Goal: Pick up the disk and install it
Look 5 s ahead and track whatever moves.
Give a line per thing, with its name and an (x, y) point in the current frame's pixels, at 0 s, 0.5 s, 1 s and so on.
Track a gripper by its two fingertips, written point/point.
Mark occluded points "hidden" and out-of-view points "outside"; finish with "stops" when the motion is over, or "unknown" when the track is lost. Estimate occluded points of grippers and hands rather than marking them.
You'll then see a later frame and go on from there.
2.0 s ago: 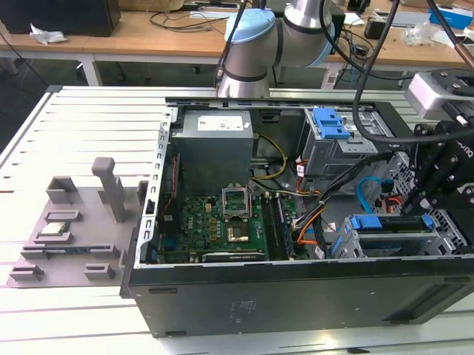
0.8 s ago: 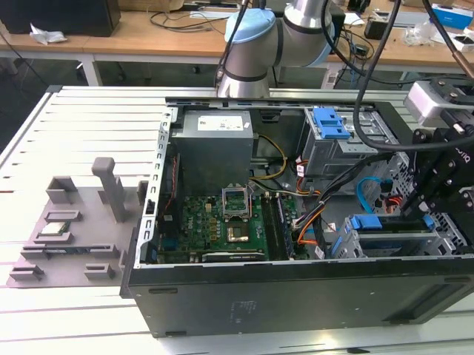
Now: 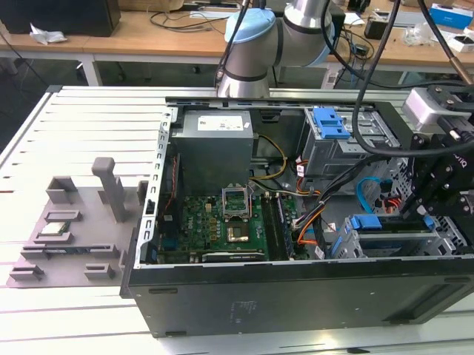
black robot gripper: (400, 217)/(404, 220) (400, 216)/(405, 220) (405, 207)/(410, 212) (411, 197)/(416, 202) (415, 187)/(420, 192) (414, 181)/(420, 187) (416, 177)/(421, 183) (418, 175)/(423, 180) (418, 172)/(425, 180) (416, 169)/(428, 183) (415, 167)/(430, 186)

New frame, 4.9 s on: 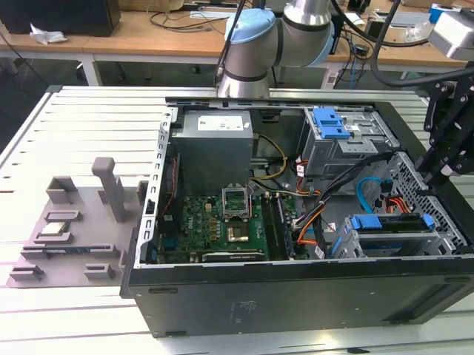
black robot gripper: (415, 167)/(430, 186) (414, 166)/(429, 185) (412, 165)/(426, 183) (409, 166)/(422, 183) (403, 166)/(415, 183) (399, 167)/(410, 183) (395, 167)/(406, 183) (392, 168)/(403, 183) (389, 169)/(400, 185) (384, 173)/(394, 188) (379, 176)/(388, 191)

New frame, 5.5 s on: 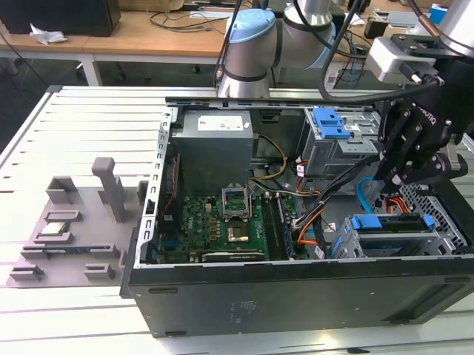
black robot gripper: (373, 179)/(383, 195) (374, 182)/(382, 195) (375, 184)/(381, 195) (376, 187)/(380, 196) (376, 190)/(380, 198) (376, 194)/(379, 200) (375, 198)/(378, 203) (374, 200)/(377, 206) (373, 203)/(376, 208) (378, 206)/(381, 212) (383, 209)/(386, 215)

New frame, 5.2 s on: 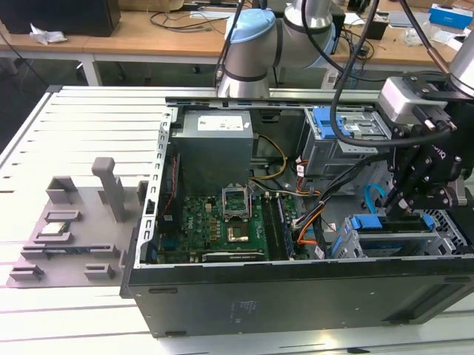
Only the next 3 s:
black robot gripper: (384, 211)/(388, 217) (385, 212)/(389, 218) (386, 214)/(389, 220) (386, 214)/(390, 220) (384, 211)/(391, 223) (390, 201)/(398, 213) (394, 195)/(402, 207)

